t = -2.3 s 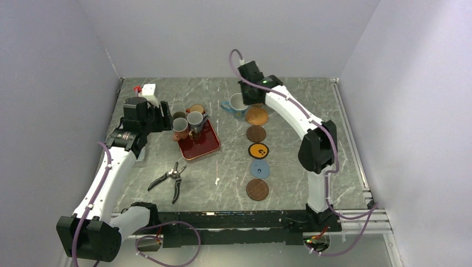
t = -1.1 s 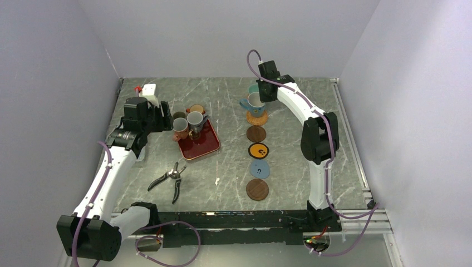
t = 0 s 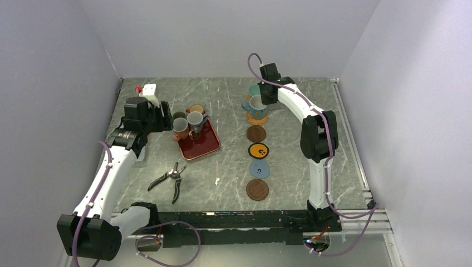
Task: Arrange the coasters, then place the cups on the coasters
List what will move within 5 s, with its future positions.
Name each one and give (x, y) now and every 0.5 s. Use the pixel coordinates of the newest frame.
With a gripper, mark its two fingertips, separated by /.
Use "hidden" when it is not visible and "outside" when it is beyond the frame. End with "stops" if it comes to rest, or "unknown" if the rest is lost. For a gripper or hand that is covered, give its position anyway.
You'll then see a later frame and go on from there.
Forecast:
grey mug: (196, 122) (196, 122) (196, 122) (196, 122) (196, 122) (196, 122) (196, 122) (196, 122) (197, 123) (197, 124) (210, 115)
robot's right gripper: (267, 103)/(268, 103) (265, 103)/(269, 103) (262, 103)/(272, 101) (261, 96)/(276, 93) (229, 97)/(243, 94) (203, 112)/(215, 109) (199, 117)/(207, 115) (200, 119)/(206, 117) (202, 119)/(206, 118) (203, 120)/(204, 120) (208, 113)/(209, 112)

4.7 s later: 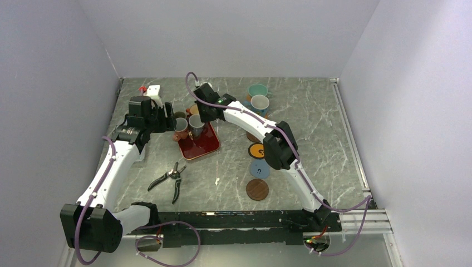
grey mug: (197, 125) (217, 113) (239, 122) (261, 131) (260, 130) stops
robot's right gripper: (203, 120)/(204, 120) (217, 109)/(218, 109) (260, 122)/(261, 122) (272, 129)/(273, 129) (267, 126)/(268, 126) (266, 126)/(267, 126) (265, 128)/(266, 129) (265, 128)/(266, 129) (264, 128)/(267, 129) (260, 125)/(270, 130) (253, 119)/(270, 126)

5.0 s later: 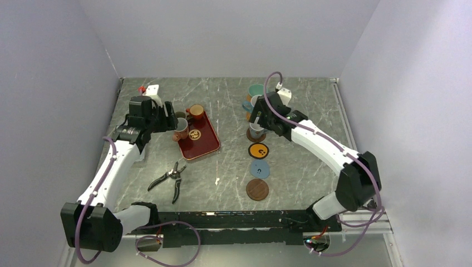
pink mug: (180, 129) (180, 129) (180, 129) (181, 129) (183, 127) (187, 127) (215, 141) (242, 145) (248, 146) (252, 146) (254, 147)
robot's left gripper: (162, 122)/(177, 120) (170, 130)/(182, 124) (170, 133)/(179, 129) (173, 129)/(175, 128) (172, 129)/(173, 129) (183, 125)/(184, 125) (220, 139)/(221, 140) (241, 140)/(242, 141) (247, 142)/(248, 142) (249, 142)/(250, 143) (251, 142)/(252, 143)
robot's right gripper: (253, 117)/(272, 124) (279, 109)/(298, 115) (283, 114)/(299, 120) (284, 113)/(301, 118) stops

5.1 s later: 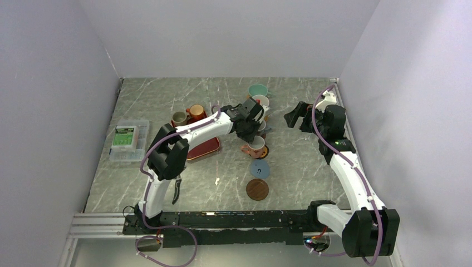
robot's left gripper: (251, 142)/(252, 143) (252, 141)/(253, 141) (252, 140)/(253, 140) (252, 140)/(253, 141) (251, 139)/(254, 141) (250, 137)/(257, 140) (245, 129)/(259, 136) (203, 116)/(220, 119) (166, 114)/(180, 110) (170, 122)/(178, 119) (173, 121)/(178, 119)
robot's right gripper: (286, 115)/(303, 118) (285, 115)/(303, 118) (285, 115)/(303, 118) (285, 115)/(303, 118) (285, 115)/(303, 118) (285, 115)/(303, 118) (285, 115)/(303, 118) (284, 116)/(301, 118) (279, 118)/(297, 120) stops

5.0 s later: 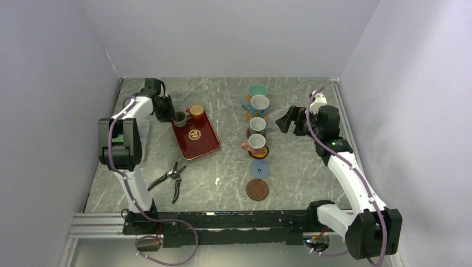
olive green cup: (180, 119) (181, 120) (190, 119) (211, 140) (239, 156) (257, 166) (258, 166) stops
robot's left gripper: (173, 121)/(178, 119) (175, 121)/(175, 121) (184, 119)/(184, 119) (203, 137)/(203, 137) (233, 159)/(233, 159) (249, 163)/(249, 163) (251, 164)/(251, 164) (253, 164)/(253, 164) stops
robot's right gripper: (277, 121)/(295, 122) (277, 121)/(295, 122) (284, 117)/(303, 118) stops

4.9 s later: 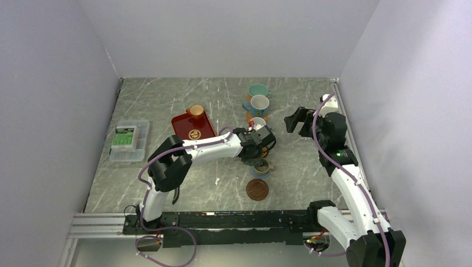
robot's left gripper: (252, 165)/(256, 165) (252, 166)/(255, 167) (250, 166)/(255, 167) (246, 153)/(258, 156) (190, 113)/(199, 112) (186, 105)/(192, 106) (190, 102)/(195, 104) (192, 106)/(196, 107) (196, 108)/(197, 108) (192, 106)/(193, 107) (191, 110)/(192, 110)

